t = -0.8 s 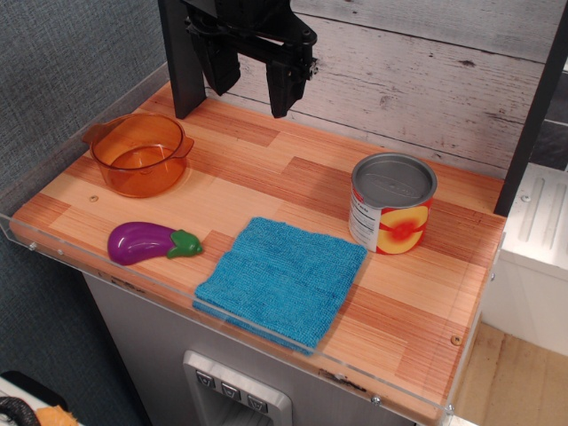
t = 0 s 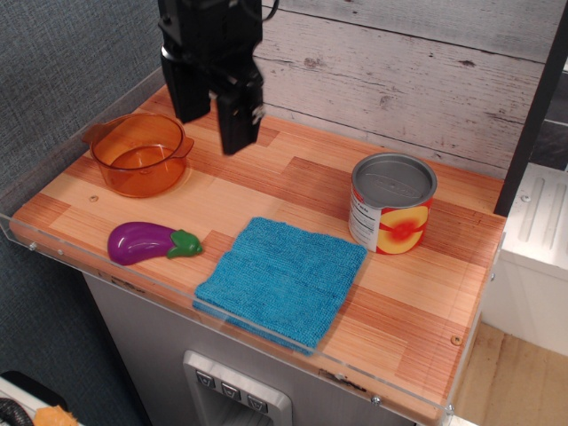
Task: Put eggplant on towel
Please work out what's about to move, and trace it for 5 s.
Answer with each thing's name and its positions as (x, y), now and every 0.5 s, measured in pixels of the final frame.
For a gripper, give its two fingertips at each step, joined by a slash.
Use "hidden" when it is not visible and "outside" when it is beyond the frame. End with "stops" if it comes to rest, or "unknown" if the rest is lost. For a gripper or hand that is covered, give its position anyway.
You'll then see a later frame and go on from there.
purple toy eggplant: (151, 243) (151, 243) (151, 243) (151, 243) (150, 245) (150, 246) (180, 254) (218, 265) (256, 275) (270, 283) (270, 284)
black robot gripper: (189, 121)/(233, 154) (162, 161)/(163, 202) (142, 200)/(131, 240) (145, 220)/(136, 259) (145, 229)/(139, 264) (145, 239)/(141, 268) (175, 250)/(172, 278) (212, 261)/(209, 290) (249, 272)/(246, 302) (264, 280)/(261, 310) (263, 248)/(257, 285)

